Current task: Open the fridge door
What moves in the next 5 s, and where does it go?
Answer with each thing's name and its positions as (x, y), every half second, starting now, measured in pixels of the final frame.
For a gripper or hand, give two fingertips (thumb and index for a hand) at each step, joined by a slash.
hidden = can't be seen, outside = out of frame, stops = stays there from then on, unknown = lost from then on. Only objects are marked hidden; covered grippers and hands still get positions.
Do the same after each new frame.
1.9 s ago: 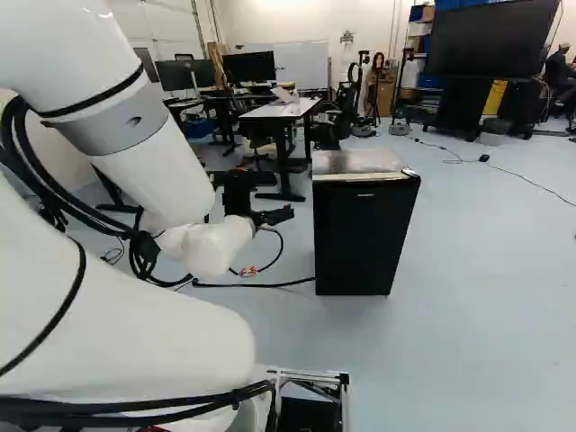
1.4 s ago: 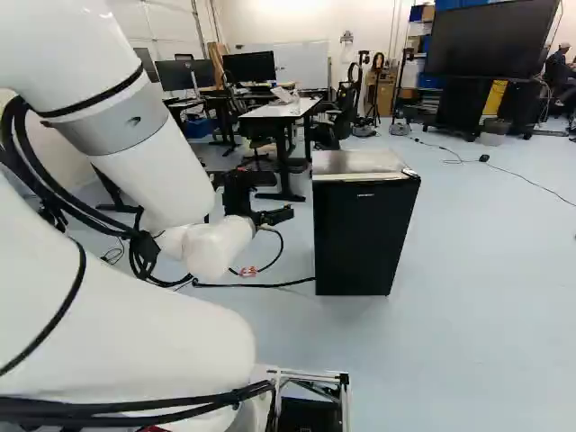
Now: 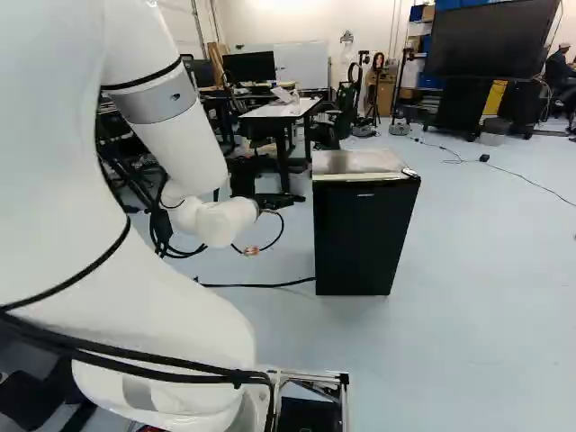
robot's right gripper: (251, 196)/(288, 197) (253, 189)/(288, 192) (258, 183)/(291, 188) (267, 185)/(297, 193) (277, 184)/(304, 194) (286, 186)/(311, 198) (296, 190)/(319, 205) (303, 189)/(325, 205) (303, 186)/(324, 204) (303, 183)/(324, 200) (307, 182)/(327, 199)

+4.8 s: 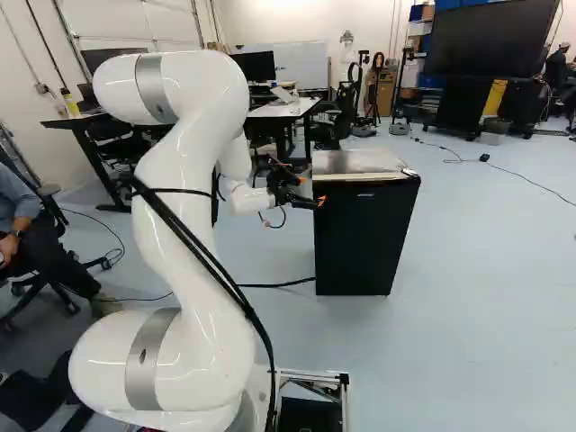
black mini fridge door: (362, 237) (362, 237) (362, 239) (363, 243) (365, 249) (369, 255) (374, 259) (380, 264) (385, 268) (389, 269) (396, 271)
robot's right gripper: (306, 182)/(326, 199) (310, 182)/(330, 200) (314, 182)/(334, 200) (321, 186)/(341, 206) (325, 194)/(346, 215) (334, 205)/(353, 229) (345, 217)/(363, 246) (365, 223)/(381, 257) (386, 228)/(399, 266) (391, 225)/(403, 263) (406, 232)/(412, 271)

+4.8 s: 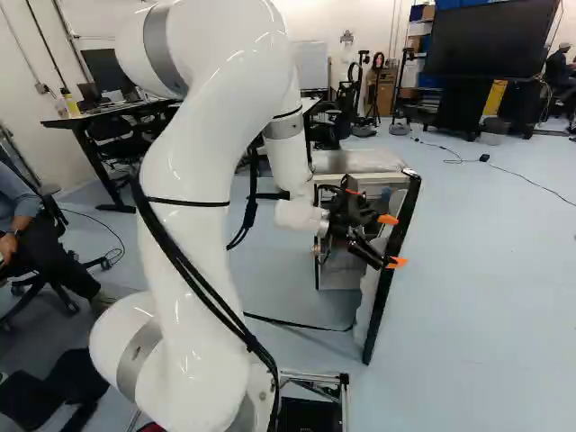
black mini fridge door: (390, 270) (404, 273) (416, 275) (423, 275) (430, 275) stops
human hand: (2, 253)/(3, 264) (1, 252)/(2, 263) (1, 252)/(1, 263) (1, 251)/(1, 262) (1, 250)/(1, 261) (1, 248)/(1, 259) (1, 247)/(1, 258) (1, 247)/(1, 258) (1, 247)/(1, 258) (1, 247)/(1, 258) (1, 236)/(1, 245)
robot's right gripper: (398, 225)/(408, 263) (417, 242)/(417, 283) (427, 238)/(423, 278) (430, 233)/(424, 271) (451, 250)/(431, 288) (464, 254)/(440, 292) (466, 250)/(442, 288) (453, 246)/(431, 286) (429, 244)/(416, 285) (407, 234)/(406, 275) (382, 222)/(394, 258)

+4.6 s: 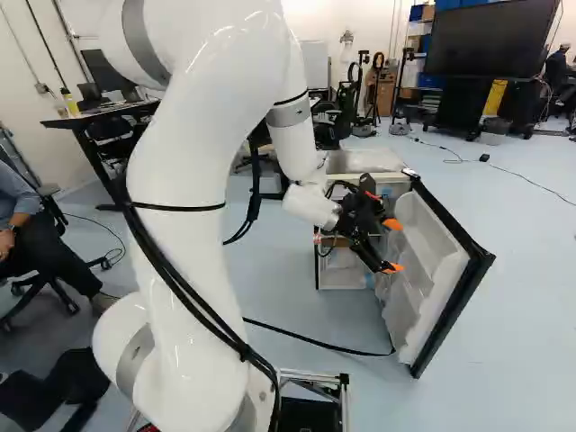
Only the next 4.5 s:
human hand: (1, 247)/(1, 258) (1, 233)/(1, 242) (2, 218)/(1, 226) (2, 209)/(1, 216) outside outside outside outside outside outside
robot's right gripper: (402, 231)/(404, 272) (376, 220)/(391, 255) (363, 215)/(382, 247) (357, 212)/(379, 243) (344, 206)/(369, 233) (323, 199)/(352, 221) (294, 196)/(328, 211) (270, 199)/(308, 207) (255, 203)/(294, 206) (248, 206)/(288, 207)

